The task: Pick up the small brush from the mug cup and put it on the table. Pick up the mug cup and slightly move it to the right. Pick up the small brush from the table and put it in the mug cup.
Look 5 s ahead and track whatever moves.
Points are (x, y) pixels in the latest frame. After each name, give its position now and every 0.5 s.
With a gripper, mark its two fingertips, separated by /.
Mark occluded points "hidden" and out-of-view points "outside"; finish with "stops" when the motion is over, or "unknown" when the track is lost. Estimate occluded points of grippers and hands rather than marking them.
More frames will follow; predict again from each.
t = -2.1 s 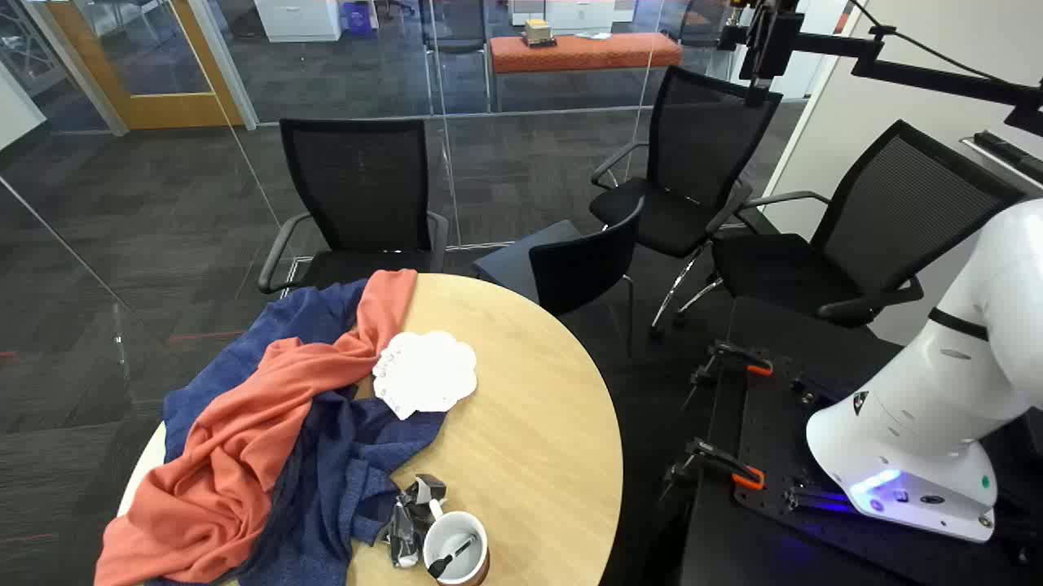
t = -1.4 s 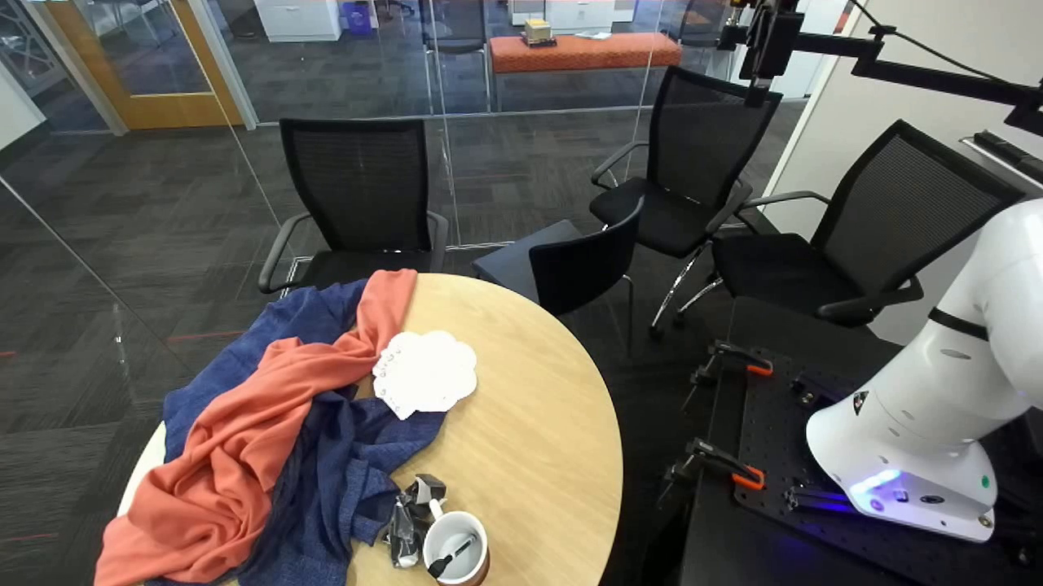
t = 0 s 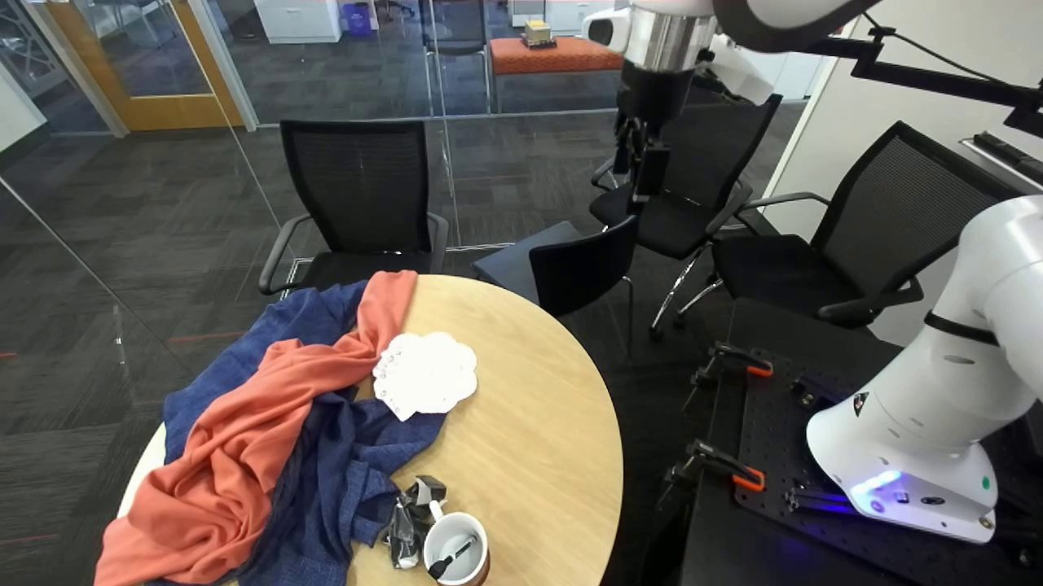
gripper: (618, 171)/(631, 208) (597, 230)/(618, 271) (598, 233)/(619, 275) (585, 248)/(610, 292) (541, 310)/(579, 358) (509, 392)/(558, 439) (477, 442)/(528, 485) (457, 468)/(506, 506) (452, 475)/(502, 513) (458, 495)/(508, 528) (450, 518)/(495, 548)

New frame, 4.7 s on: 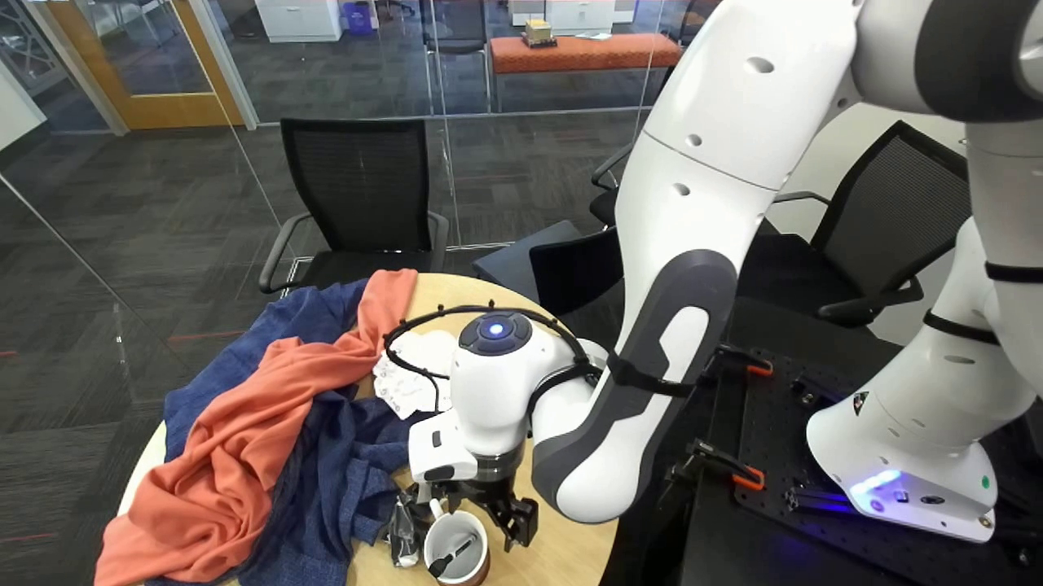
small black and white marker-like brush: (451, 557) (451, 557) (451, 557) (451, 557) (450, 556) (447, 556) (437, 552) (441, 497) (464, 441) (485, 424) (489, 443)
gripper: (455, 507)/(506, 540) (448, 527)/(482, 549) (443, 530)/(463, 544) (438, 534)/(460, 548) (442, 540)/(462, 555) (448, 549)/(453, 553) (434, 551)/(440, 556) (438, 494)/(443, 500) (462, 420)/(465, 426) (490, 422)/(493, 427) (488, 441)/(492, 449)

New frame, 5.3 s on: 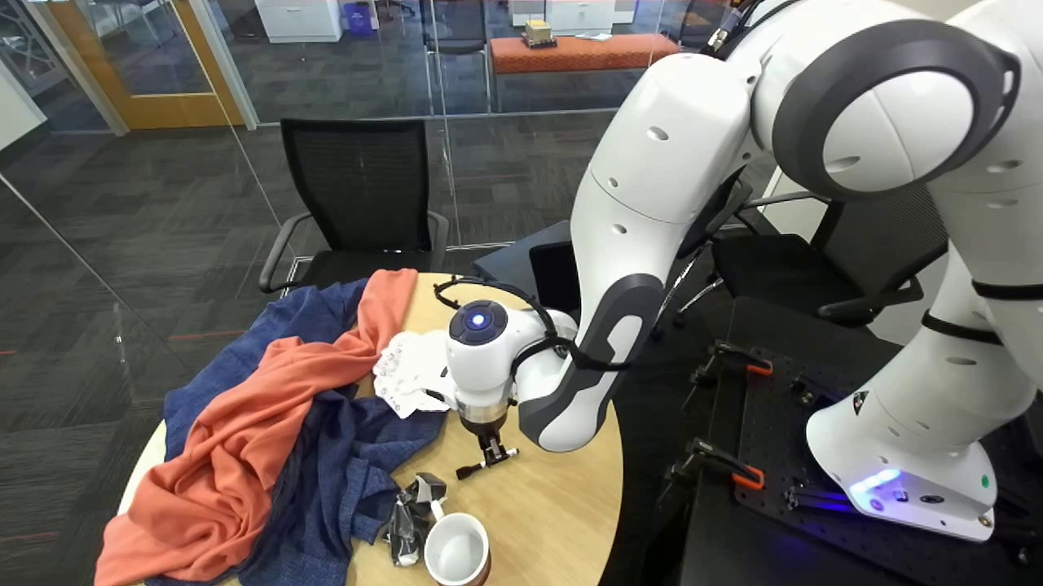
red mug with white interior: (456, 552) (456, 552) (456, 552) (456, 552) (456, 552) (456, 552) (456, 552) (456, 552) (456, 551) (450, 528) (445, 506)
gripper: (480, 433)/(490, 458) (461, 437)/(481, 483) (446, 451)/(464, 506) (462, 457)/(475, 514) (468, 467)/(476, 526) (469, 475)/(476, 533) (461, 482)/(467, 540) (459, 490)/(464, 541) (457, 509)/(459, 527) (455, 514)/(456, 520) (445, 475)/(445, 480)

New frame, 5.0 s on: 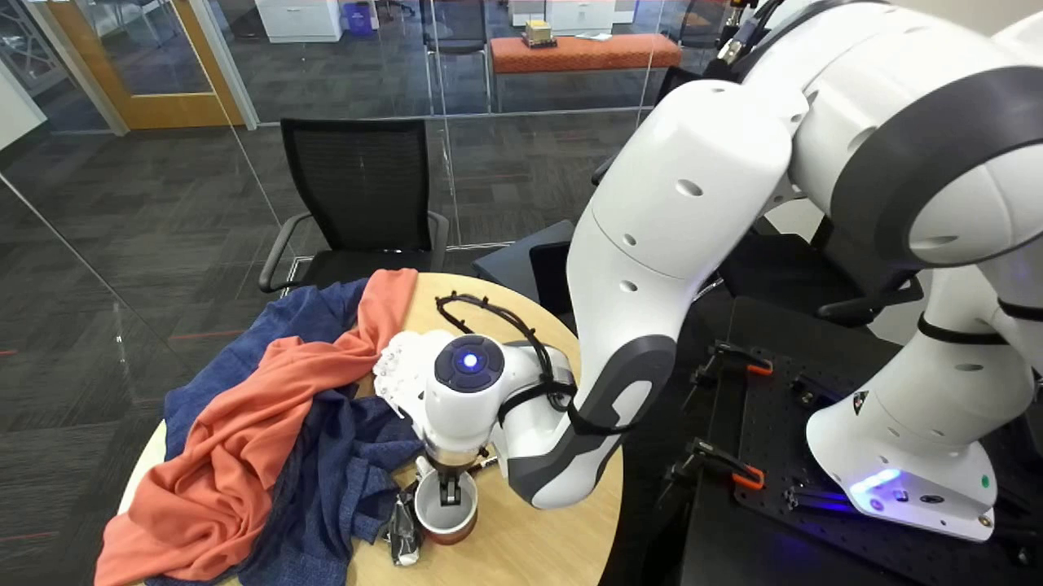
red mug with white interior: (445, 506) (451, 430) (456, 423) (469, 392) (484, 355) (499, 358) (505, 363) (503, 370) (500, 376) stops
gripper: (445, 475)/(445, 480) (454, 398)/(453, 403) (459, 396)/(459, 401) (469, 356)/(468, 360) (494, 332)/(492, 335) (509, 336)/(507, 340) (517, 342)/(514, 346) (514, 347)/(512, 350) (513, 347)/(507, 355) (514, 330)/(495, 358) (503, 319)/(480, 357)

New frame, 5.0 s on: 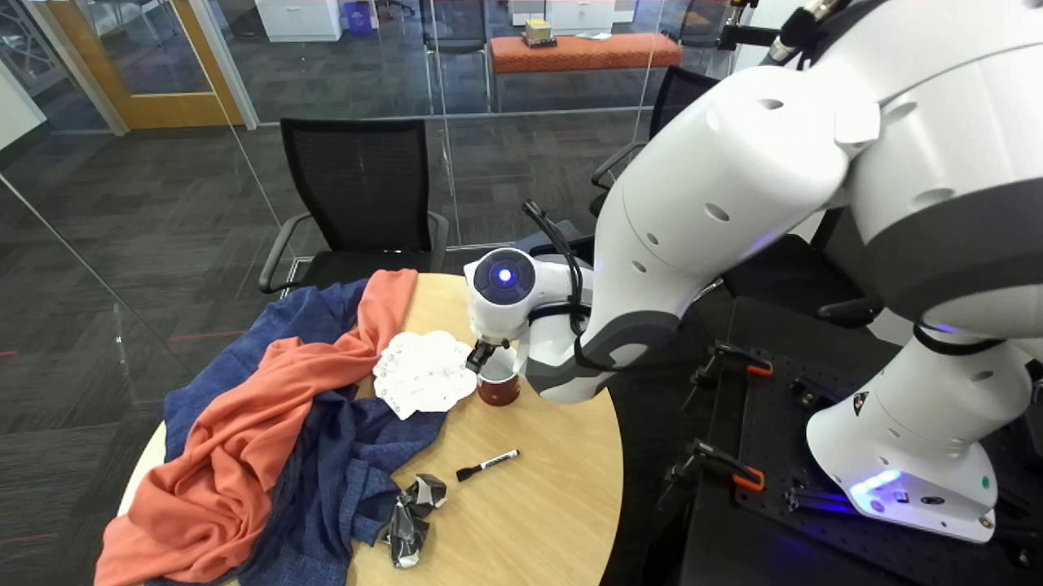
small black and white marker-like brush: (487, 464) (487, 464) (487, 464) (487, 464) (487, 464) (487, 464) (487, 464) (487, 464) (487, 463) (481, 452) (464, 418)
gripper: (503, 319)/(480, 357) (490, 339)/(474, 384) (481, 374)/(480, 423) (485, 379)/(488, 426) (485, 388)/(490, 435) (484, 420)/(494, 466) (479, 430)/(491, 474) (476, 439)/(488, 481) (478, 455)/(483, 472) (475, 450)/(476, 455) (454, 415)/(454, 420)

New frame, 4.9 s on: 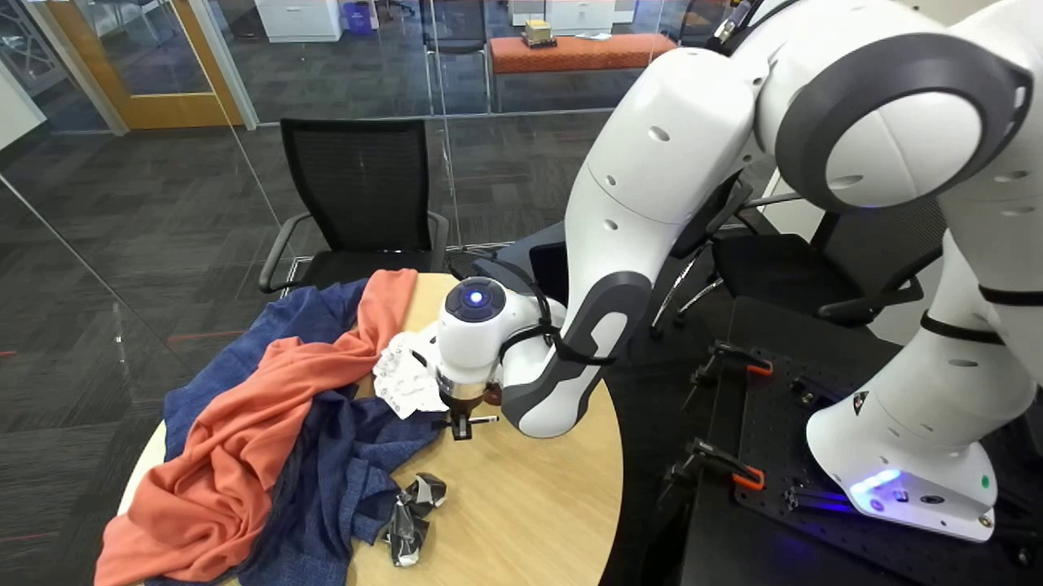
small black and white marker-like brush: (466, 422) (455, 399) (457, 391) (458, 379) (459, 359) (457, 343) (458, 339) (459, 332) hidden hidden hidden
gripper: (456, 419)/(457, 425) (447, 393)/(447, 399) (449, 390)/(449, 396) (450, 372)/(449, 378) (451, 353)/(450, 358) (451, 335)/(449, 340) (453, 333)/(450, 338) (457, 325)/(454, 330) (463, 327)/(460, 331) (470, 327)/(466, 332) (473, 331)/(470, 335)

